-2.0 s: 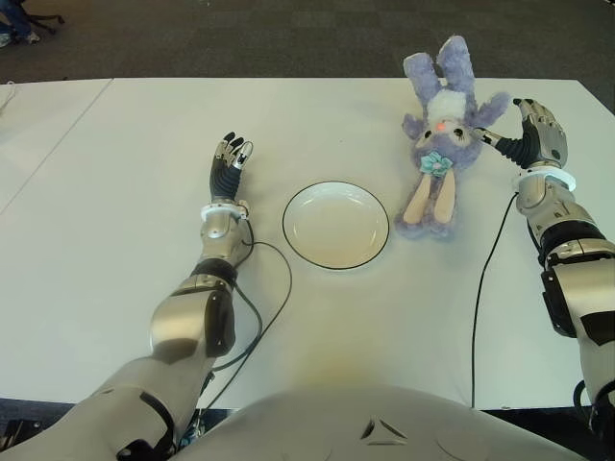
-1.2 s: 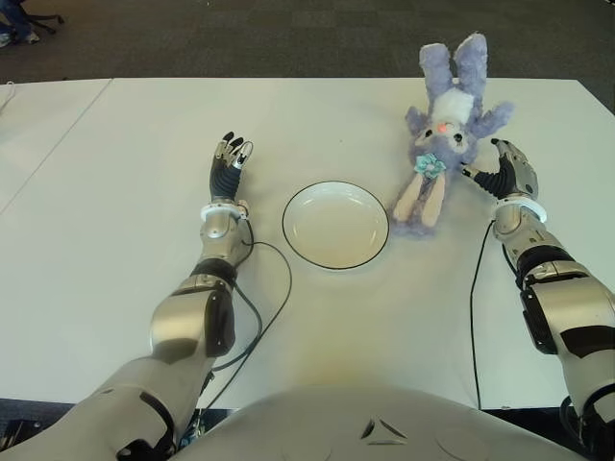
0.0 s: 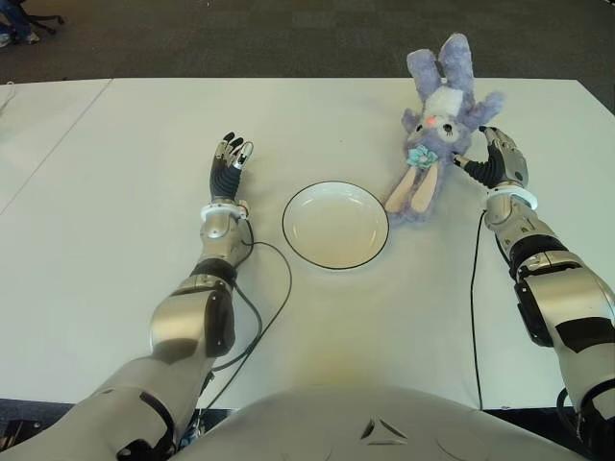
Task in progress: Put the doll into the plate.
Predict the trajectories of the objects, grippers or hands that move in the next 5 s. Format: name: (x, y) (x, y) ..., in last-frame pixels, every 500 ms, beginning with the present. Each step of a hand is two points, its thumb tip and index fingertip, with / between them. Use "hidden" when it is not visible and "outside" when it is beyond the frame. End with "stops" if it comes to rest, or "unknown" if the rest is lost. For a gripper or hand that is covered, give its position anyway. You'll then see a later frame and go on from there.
purple plush rabbit doll: (438, 128) (438, 127) (438, 126) (439, 126) (440, 126) (441, 126) (442, 127) (442, 127) (442, 127) (448, 129) (459, 132)
left robot hand: (250, 143)/(232, 134) (251, 144)/(232, 134) (252, 144)/(232, 134) (265, 146)/(244, 135) (270, 146)/(251, 135) (273, 146)/(254, 136) stops
right robot hand: (455, 158)/(481, 129) (455, 156)/(481, 125) (455, 153)/(481, 122) (454, 149)/(479, 118) (454, 145)/(478, 114) (447, 139)/(471, 105) (439, 132)/(462, 95) (428, 128)/(451, 89) (416, 132)/(437, 94) (414, 142)/(436, 107) (422, 151)/(450, 122)

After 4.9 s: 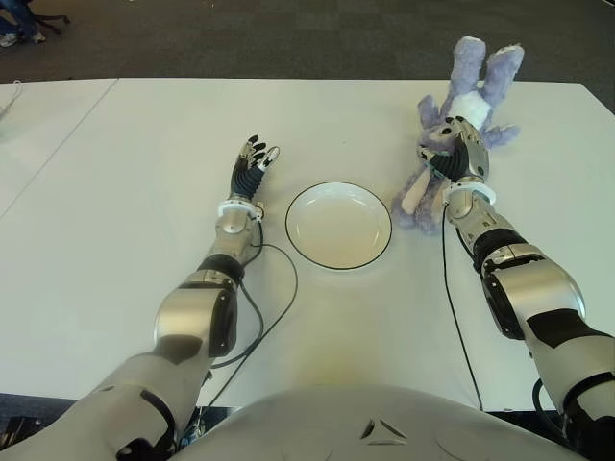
purple plush rabbit doll: (457, 132) (465, 134) (470, 134) (470, 134) (469, 135) (470, 136) (473, 136) (480, 134) (461, 118) (445, 116) (436, 113)
left robot hand: (278, 148)/(257, 136) (276, 149)/(255, 136) (276, 148)/(254, 136) (275, 148)/(254, 136) (273, 147)/(254, 136) (271, 146)/(253, 136) (270, 146)/(252, 136) (268, 144)/(251, 136) stops
right robot hand: (420, 151)/(448, 120) (430, 153)/(457, 127) (436, 155)/(462, 130) (439, 156)/(463, 131) (440, 160)/(462, 134) (442, 159)/(464, 134) (446, 157)/(469, 133) (455, 153)/(478, 130) (455, 113)/(474, 87) (457, 102)/(462, 75) (456, 86)/(459, 61)

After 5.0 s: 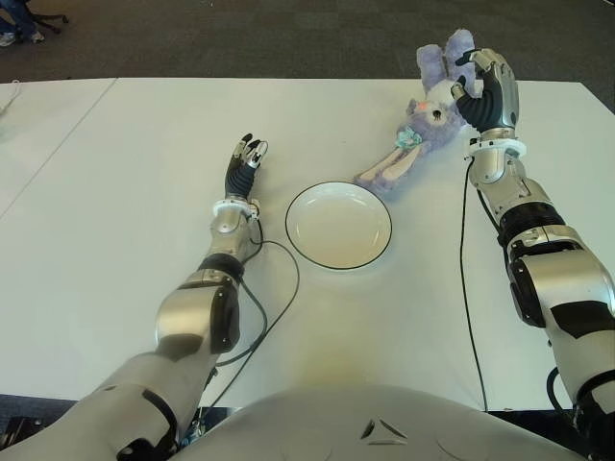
purple plush rabbit doll: (436, 113) (438, 113) (437, 111) (437, 110) (438, 110) (440, 110) (441, 110) (443, 111) (444, 111) (454, 113) (462, 116)
left robot hand: (265, 142)/(250, 134) (265, 141)/(250, 134) (269, 136)/(253, 130) (264, 116)/(247, 117) (276, 77)/(256, 75) (303, 85)/(283, 72) (324, 94)/(306, 79) (347, 108)/(329, 92) (370, 128)/(353, 113) (384, 141)/(366, 128) (380, 148)/(363, 137)
right robot hand: (456, 86)/(459, 61) (452, 77)/(454, 51) (448, 87)/(449, 68) (427, 115)/(428, 104) (423, 122)/(425, 114) (423, 125)/(427, 117) (422, 126)/(426, 118) (421, 127)/(427, 120) (422, 126)/(430, 124) (430, 131)/(441, 131) (436, 137)/(449, 139)

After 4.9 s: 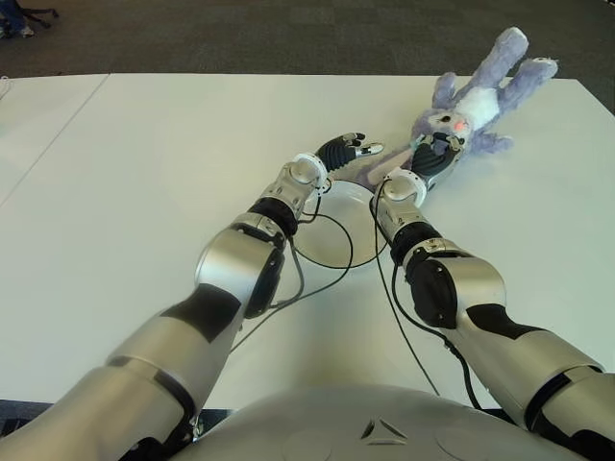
purple plush rabbit doll: (462, 116) (461, 115) (456, 114) (449, 109) (445, 107) (443, 105) (442, 104) (440, 103) (440, 103) (439, 102) (436, 100)
left robot hand: (381, 147)/(364, 136) (376, 151)/(360, 139) (373, 149)/(358, 138) (369, 144)/(355, 138) (366, 138)/(351, 136) (363, 132)/(347, 135) (360, 130)/(345, 133) stops
right robot hand: (435, 136)/(448, 138) (441, 139)/(452, 143) (437, 149)/(446, 153) (427, 143)/(433, 147) (426, 133)/(425, 146) (433, 121)/(421, 148) (437, 118)/(421, 147) (445, 117)/(422, 141) (444, 119)/(421, 143) (457, 123)/(428, 153) (470, 123)/(437, 155)

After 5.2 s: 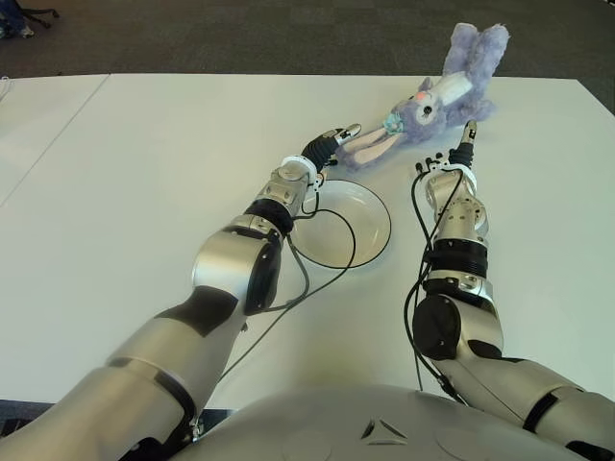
left robot hand: (359, 126)/(343, 130) (359, 126)/(343, 130) (358, 125)/(342, 129) (357, 123)/(339, 126) (355, 121)/(337, 122) (355, 118)/(336, 121) (354, 118)/(335, 121) (353, 119)/(334, 121) (351, 120)/(332, 122) (350, 121)/(329, 123) (347, 122)/(328, 125)
right robot hand: (472, 122)/(439, 155) (462, 125)/(433, 158) (441, 122)/(418, 152) (420, 115)/(401, 143) (417, 113)/(398, 142) (414, 114)/(397, 142) (409, 114)/(396, 140) (405, 115)/(395, 139) (404, 119)/(394, 137) (402, 122)/(393, 135) (406, 125)/(394, 136)

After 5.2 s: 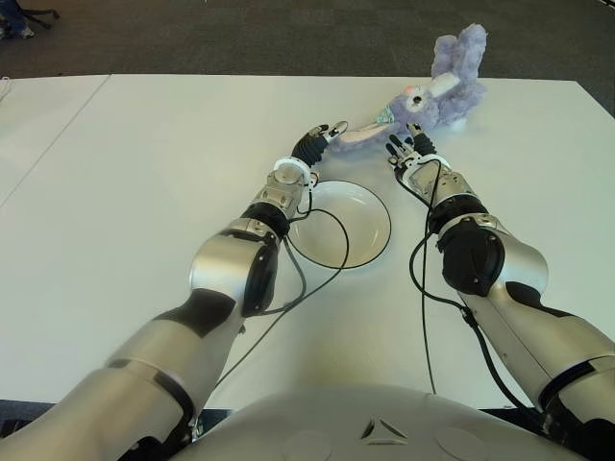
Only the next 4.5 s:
purple plush rabbit doll: (428, 96) (428, 96) (428, 96) (428, 96) (428, 96) (428, 97) (428, 97) (426, 98) (420, 98) (413, 100)
left robot hand: (346, 124)/(327, 127) (345, 125)/(326, 128) (346, 128)/(325, 128) (347, 137)/(326, 129) (349, 147)/(331, 131) (350, 155)/(336, 134) (352, 163)/(342, 136) (346, 171)/(351, 145) (347, 177)/(359, 152) (346, 175)/(365, 142)
right robot hand: (410, 125)/(392, 136) (411, 126)/(393, 136) (415, 125)/(398, 135) (402, 114)/(396, 134) (400, 118)/(396, 134) (399, 117)/(396, 134) (397, 117)/(396, 134) (387, 130)/(383, 146) (381, 135)/(375, 148) (372, 136)/(367, 147)

